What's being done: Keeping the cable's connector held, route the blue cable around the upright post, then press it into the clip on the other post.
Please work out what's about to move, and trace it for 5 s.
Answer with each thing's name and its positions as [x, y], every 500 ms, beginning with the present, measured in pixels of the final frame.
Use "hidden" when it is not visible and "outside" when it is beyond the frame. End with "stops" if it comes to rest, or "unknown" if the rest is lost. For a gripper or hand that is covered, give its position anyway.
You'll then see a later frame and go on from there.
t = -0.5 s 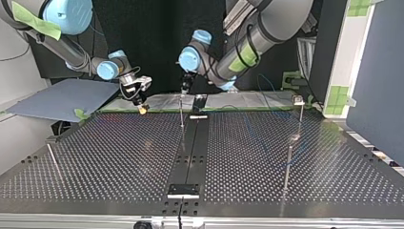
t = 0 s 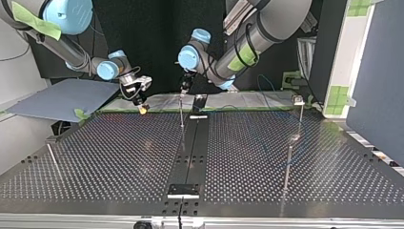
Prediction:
robot's left gripper: [181, 91] [185, 90] [184, 91] [185, 89] [184, 87] [188, 88] [192, 84] [201, 73] [210, 61] [218, 51] [218, 51]

